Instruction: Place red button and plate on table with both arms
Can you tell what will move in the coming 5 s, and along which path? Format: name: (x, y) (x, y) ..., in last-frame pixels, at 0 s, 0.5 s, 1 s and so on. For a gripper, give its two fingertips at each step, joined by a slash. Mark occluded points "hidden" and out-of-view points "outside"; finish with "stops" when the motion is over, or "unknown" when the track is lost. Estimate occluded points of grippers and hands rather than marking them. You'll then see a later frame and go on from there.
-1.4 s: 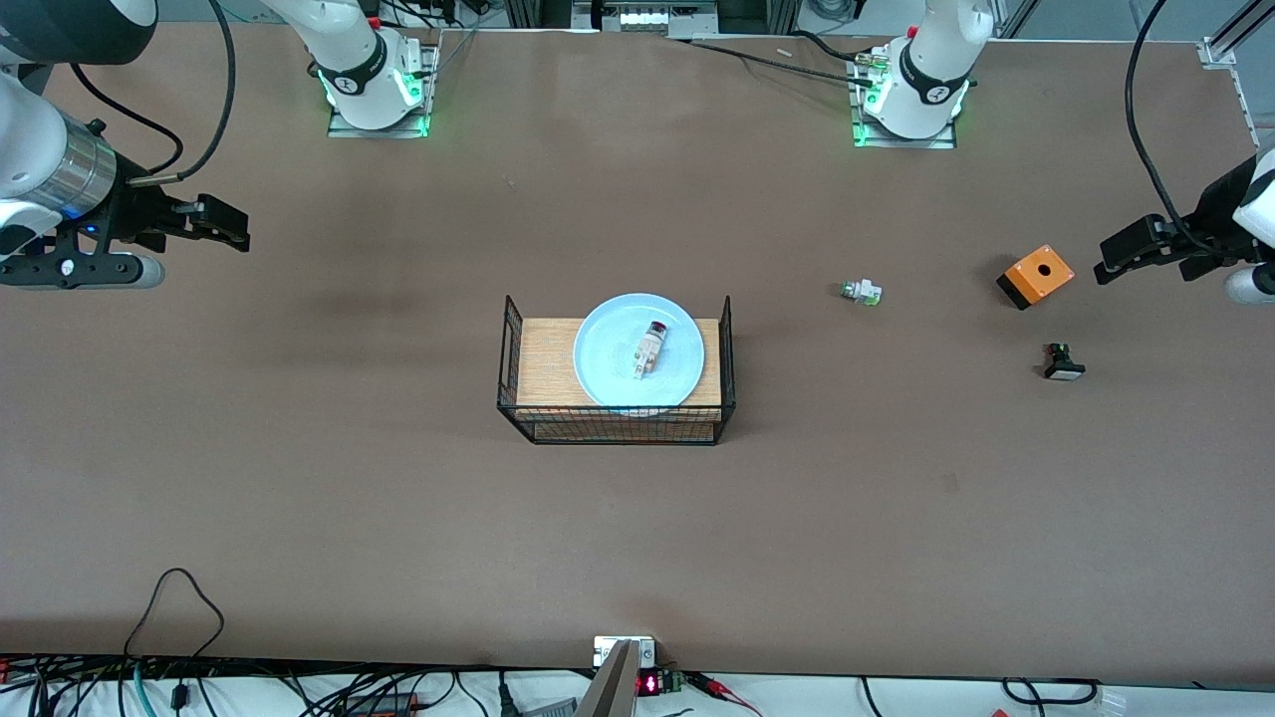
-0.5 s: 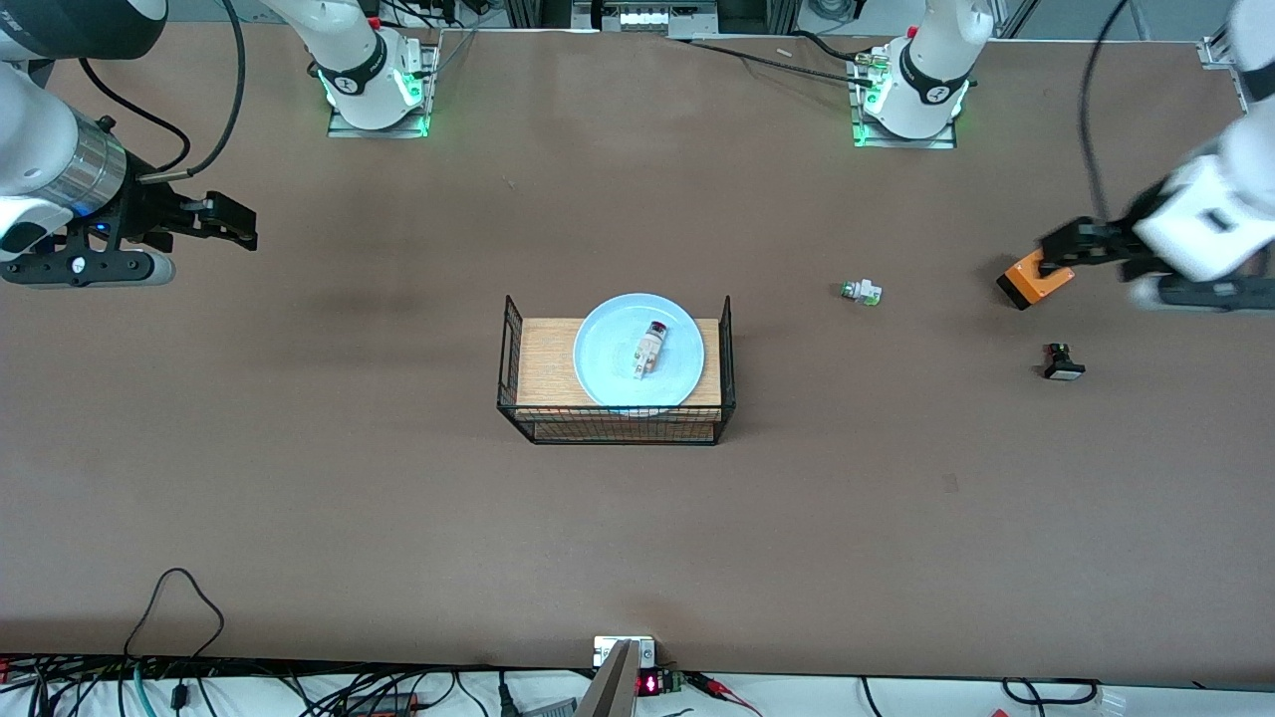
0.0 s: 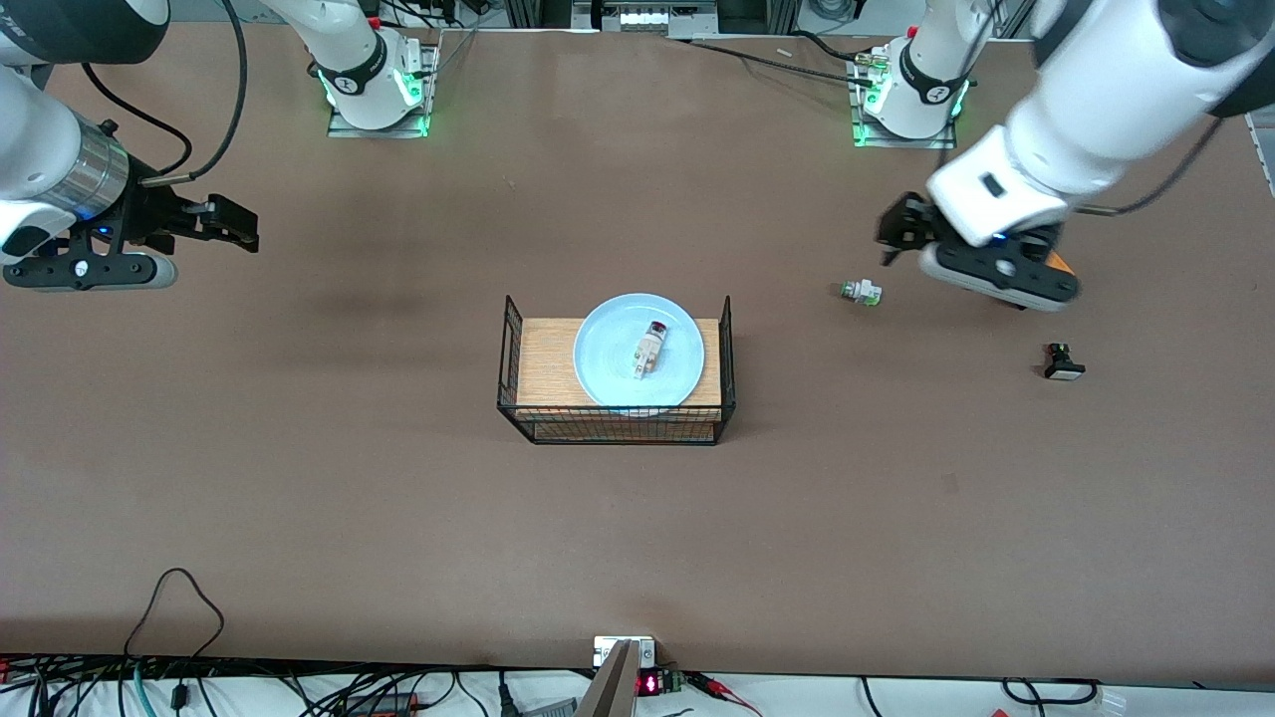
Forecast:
red button with white body: (649, 349) (649, 349) (649, 349) (649, 349) hidden hidden hidden hidden (649, 358) (745, 369) (881, 396)
robot's left gripper: (888, 261)/(964, 283) (775, 279)/(844, 301) (663, 264)/(728, 273) (638, 327)/(701, 334) (635, 334)/(695, 351) (616, 335)/(672, 359) (614, 330)/(668, 356) (626, 333)/(655, 348) (646, 347)/(664, 356) (697, 334)/(719, 342) (876, 375)/(900, 378)
robot's right gripper: (174, 247)/(251, 245) (182, 262)/(258, 260) (207, 280)/(280, 275) (251, 302)/(323, 293) (277, 301)/(349, 289) (330, 281)/(400, 285) (347, 273)/(414, 289) (360, 276)/(427, 290) (388, 274)/(457, 285) (416, 279)/(483, 290) (486, 270)/(549, 289)

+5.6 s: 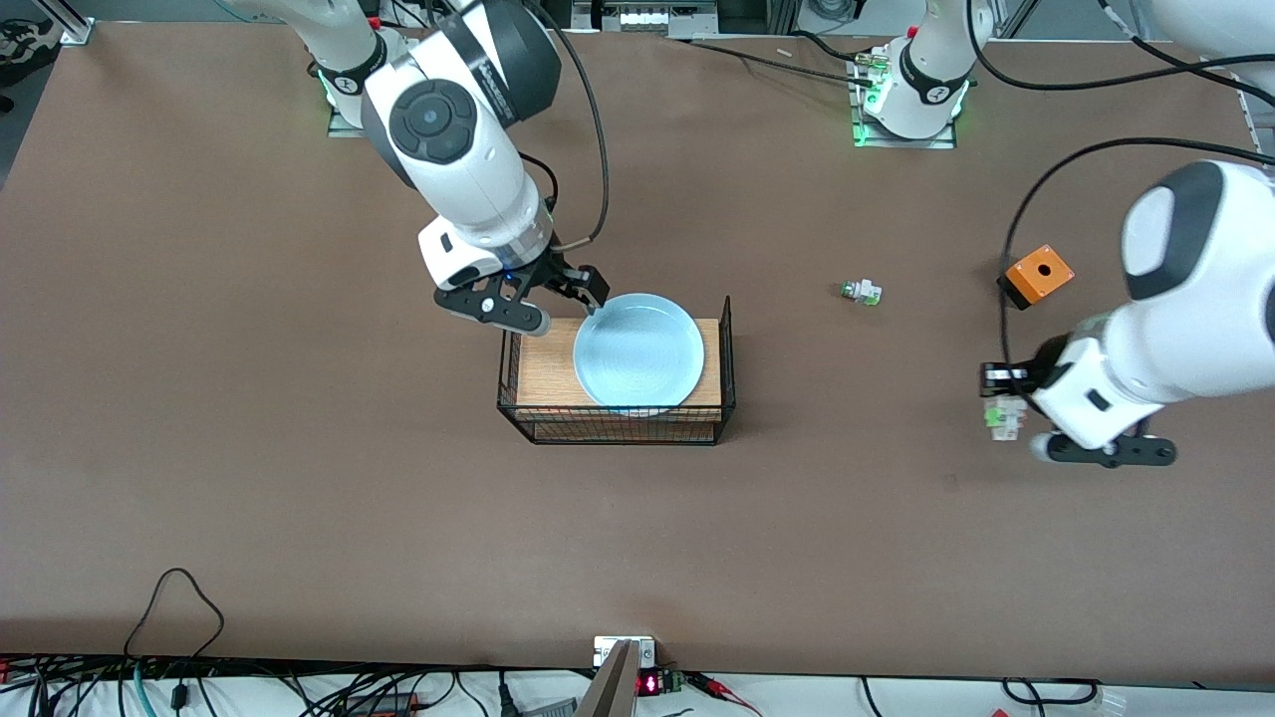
light blue plate: (640, 354) (640, 354) (640, 354) (643, 353) (645, 339) (631, 284) (520, 271) (403, 262) (318, 273) (299, 325) (318, 364)
red button with white body: (1002, 410) (1021, 412) (1052, 406) (1039, 391) (1026, 389) (1007, 381) (984, 370) (960, 358) (944, 351) stops
robot's left gripper: (984, 389)/(1007, 390) (999, 394)/(1021, 394) (1031, 387)/(1053, 386) (1019, 375)/(1040, 374) (1008, 371)/(1029, 370) (993, 367)/(1013, 366) (961, 346)/(979, 346) (936, 341)/(953, 340) (926, 351)/(964, 349) (985, 357)/(1049, 354) (1054, 357)/(1129, 353)
robot's right gripper: (529, 293)/(590, 309) (567, 324)/(624, 338) (566, 337)/(620, 348) (579, 342)/(603, 347) (587, 324)/(592, 325) (569, 265)/(571, 265) (542, 206)/(545, 207) (372, 222)/(375, 222) (239, 279)/(241, 279) (241, 348)/(242, 347) (268, 407)/(270, 406)

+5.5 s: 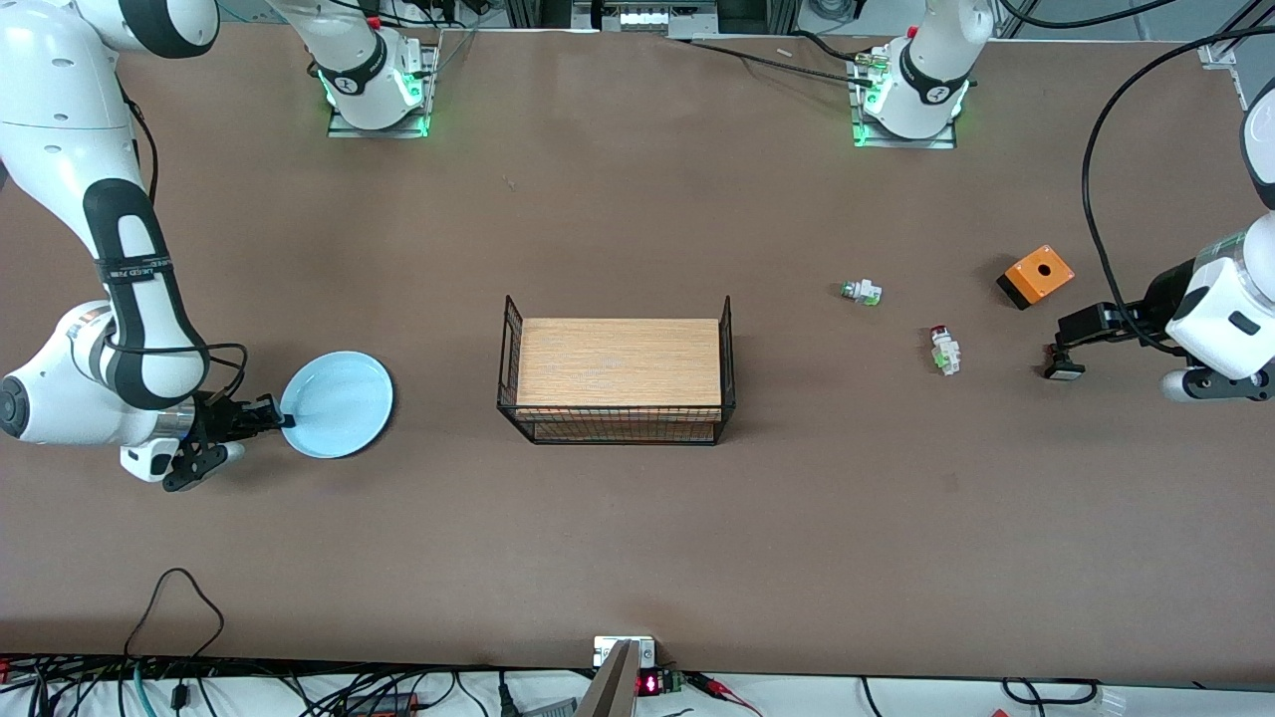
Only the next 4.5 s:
robot's left gripper: (1061, 343)/(1137, 339) (1073, 341)/(1149, 337) (1089, 333)/(1168, 328) (1096, 312)/(1176, 308) (1094, 299)/(1173, 295) (1090, 298)/(1170, 294) stops
robot's right gripper: (288, 421)/(290, 420) (290, 431)/(308, 421) (255, 469)/(293, 446) (218, 429)/(274, 417) (194, 379)/(265, 366) (187, 345)/(262, 331) (212, 310)/(286, 294) (210, 272)/(284, 257) (203, 243)/(275, 230) (216, 222)/(286, 207)

